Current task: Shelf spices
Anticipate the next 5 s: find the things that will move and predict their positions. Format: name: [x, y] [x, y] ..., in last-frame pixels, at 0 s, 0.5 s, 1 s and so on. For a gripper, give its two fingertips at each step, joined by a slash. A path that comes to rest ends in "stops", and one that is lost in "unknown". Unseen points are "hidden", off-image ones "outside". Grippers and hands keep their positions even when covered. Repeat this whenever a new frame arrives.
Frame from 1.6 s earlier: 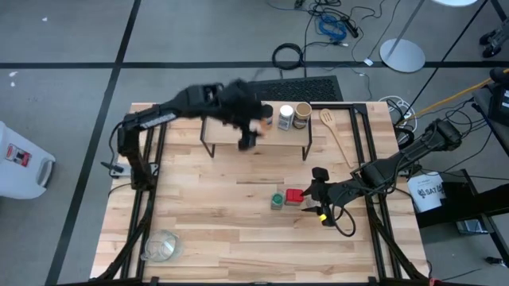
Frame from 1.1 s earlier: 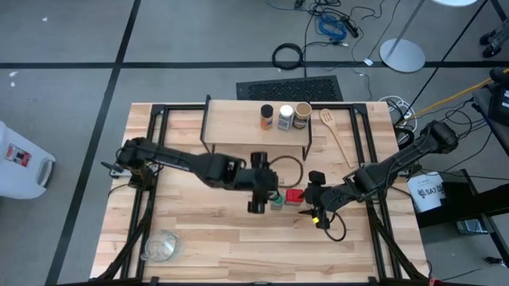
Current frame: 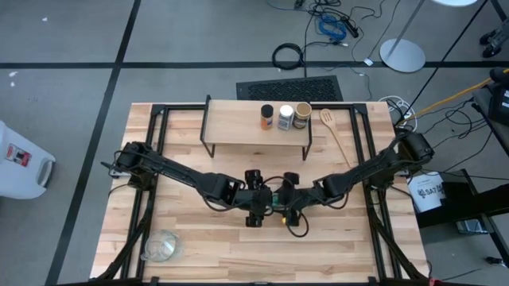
green-lidded spice jar: [277, 202] [279, 194] [282, 187] [284, 182] [285, 183] [285, 183] [285, 183] [285, 184] [274, 159] [262, 135] [251, 111]
robot's left gripper: [268, 187]/[269, 208] [265, 187]/[266, 207] [265, 174]/[269, 195] [276, 172]/[279, 193] [278, 171]/[281, 190] [279, 174]/[281, 190] [279, 176]/[280, 188] [280, 176]/[281, 188] [276, 172]/[277, 184] [257, 123]/[260, 136] [250, 107]/[253, 117]
robot's right gripper: [273, 209]/[273, 193] [273, 206]/[273, 196] [277, 191]/[277, 180] [279, 188]/[279, 177] [279, 188]/[280, 177] [280, 189]/[279, 178] [280, 189]/[279, 178] [280, 193]/[280, 178] [296, 185]/[297, 166] [300, 190]/[300, 170] [300, 192]/[300, 172]

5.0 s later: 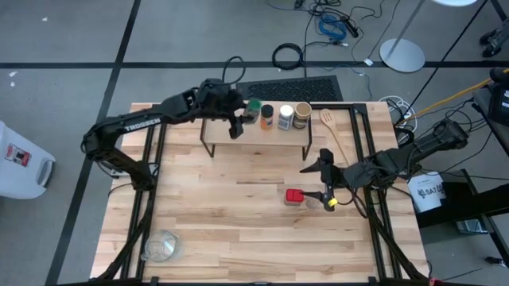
robot's left gripper: [250, 107]/[253, 117] [247, 111]/[249, 121] [250, 112]/[252, 122] [253, 112]/[255, 122] [254, 114]/[256, 124] [254, 111]/[256, 124] [253, 108]/[256, 122] [249, 106]/[252, 120] [237, 121]/[241, 133] [241, 118]/[242, 120] [248, 118]/[248, 119]

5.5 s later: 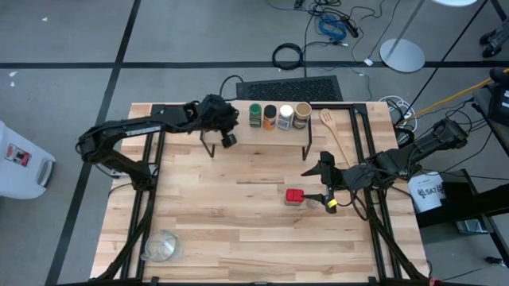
red-lidded spice container: [293, 197] [293, 197] [293, 197] [293, 197] [293, 197] [294, 197] [294, 196] [294, 197] [294, 198] [293, 199] [283, 185]
robot's left gripper: [238, 122]/[238, 123] [260, 169]/[260, 173] [282, 179]/[281, 196] [289, 185]/[289, 202] [292, 187]/[293, 204] [292, 186]/[293, 203] [292, 188]/[292, 204] [293, 188]/[293, 204] [294, 189]/[294, 202] [294, 191]/[293, 202] [287, 186]/[286, 198]
robot's right gripper: [302, 195]/[302, 176] [316, 207]/[315, 190] [315, 213]/[315, 195] [312, 212]/[314, 194] stops

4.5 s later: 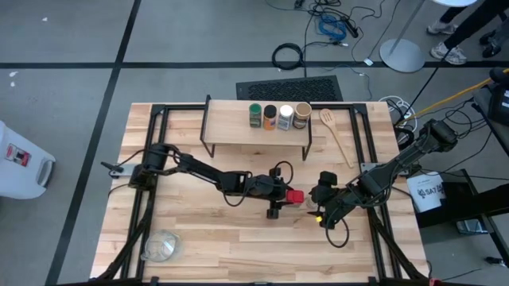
red-lidded spice container: [293, 199] [283, 185] [262, 157] [239, 124] [235, 115] [237, 118] stops
robot's left gripper: [294, 191]/[293, 202] [287, 186]/[286, 198] [263, 152]/[265, 166] [233, 107]/[237, 121] [233, 104]/[235, 116] [237, 108]/[238, 120] [238, 109]/[239, 121] [237, 108]/[239, 120] [238, 107]/[240, 122] [223, 112]/[226, 127] [230, 126]/[231, 135]

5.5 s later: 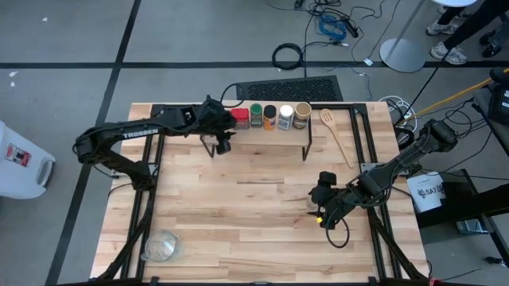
pink salt jar: [313, 203] [313, 203] [313, 203] [313, 203] [313, 203] [311, 203] [307, 204] [299, 198] [291, 193] stops
robot's left gripper: [234, 126]/[235, 133] [233, 129]/[235, 136] [238, 159]/[238, 166] [247, 175]/[246, 183] [247, 178]/[246, 185] [252, 183]/[251, 190] [262, 184]/[262, 192] [278, 180]/[277, 197] [281, 179]/[281, 197] [286, 184]/[285, 201] [294, 185]/[294, 203]
robot's right gripper: [308, 212]/[309, 195] [309, 214]/[310, 196] [317, 209]/[319, 193] [314, 209]/[318, 194] [311, 209]/[315, 194] [309, 206]/[312, 197] [307, 206]/[309, 198] [297, 205]/[296, 196] [288, 197]/[287, 186] stops

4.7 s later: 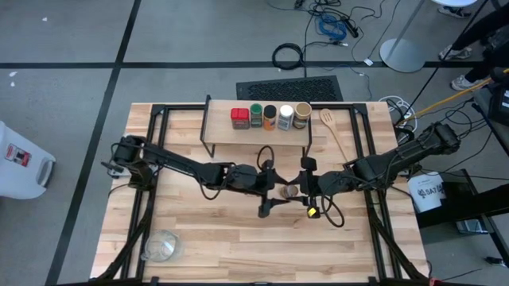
robot's right gripper: [287, 196]/[286, 186] [287, 197]/[287, 186] [287, 197]/[287, 186] [288, 197]/[287, 186] [287, 197]/[287, 184] [285, 197]/[285, 178] [304, 193]/[303, 172] [300, 195]/[299, 174] [292, 197]/[290, 179] [292, 193]/[290, 183] [293, 193]/[291, 182]

